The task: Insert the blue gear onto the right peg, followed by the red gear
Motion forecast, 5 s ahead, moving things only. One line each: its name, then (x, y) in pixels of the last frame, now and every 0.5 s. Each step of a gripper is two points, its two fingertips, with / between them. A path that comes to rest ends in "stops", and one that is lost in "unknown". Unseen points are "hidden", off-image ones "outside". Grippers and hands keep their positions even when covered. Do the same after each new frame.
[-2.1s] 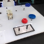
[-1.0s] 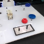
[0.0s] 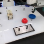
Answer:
blue gear: (32, 16) (32, 16) (32, 16) (32, 16) (32, 16) (33, 16) (34, 15) (34, 15) (33, 16) (31, 19) (30, 22)
gripper: (33, 13)/(43, 13) (29, 19)/(39, 18) (27, 20)/(37, 19) (27, 20)/(37, 19) (26, 19)/(36, 18) (28, 18)/(34, 18) (29, 17)/(36, 16) (29, 15)/(37, 15) (26, 16)/(35, 15) (24, 19)/(33, 18) (22, 24)/(32, 23)

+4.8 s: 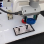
blue gear: (31, 21) (30, 23) (28, 25) (28, 24) (28, 23) (28, 24) (29, 24) (29, 24) (28, 25) (28, 25) (28, 26)
gripper: (23, 22)/(33, 21) (20, 25)/(30, 24) (20, 26)/(30, 25) (20, 26)/(30, 25) (20, 24)/(30, 23) (20, 26)/(29, 25) (20, 25)/(30, 24) (20, 25)/(30, 24) (19, 26)/(29, 25) (19, 26)/(29, 25) (20, 26)/(30, 25)

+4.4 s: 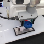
blue gear: (28, 25) (28, 25) (27, 26) (27, 27) (27, 28) stops
gripper: (19, 26)/(29, 25) (20, 25)/(30, 24) (19, 27)/(29, 26) (19, 29)/(28, 28) (19, 30)/(28, 29) (18, 27)/(32, 25) (19, 22)/(33, 20) (17, 22)/(30, 21) (16, 23)/(28, 22) (16, 24)/(28, 23) (16, 24)/(28, 23)

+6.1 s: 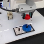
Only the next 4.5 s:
red gear: (27, 17) (29, 17) (31, 20) (30, 23) (29, 24) (29, 23) (28, 24) (28, 25) (27, 26) (27, 27)
gripper: (21, 19)/(28, 18) (23, 19)/(30, 18) (24, 23)/(32, 22) (23, 26)/(30, 26) (22, 27)/(29, 26) (23, 25)/(30, 24) (21, 26)/(28, 25) (21, 28)/(28, 27) (21, 29)/(28, 28) (21, 30)/(28, 29)

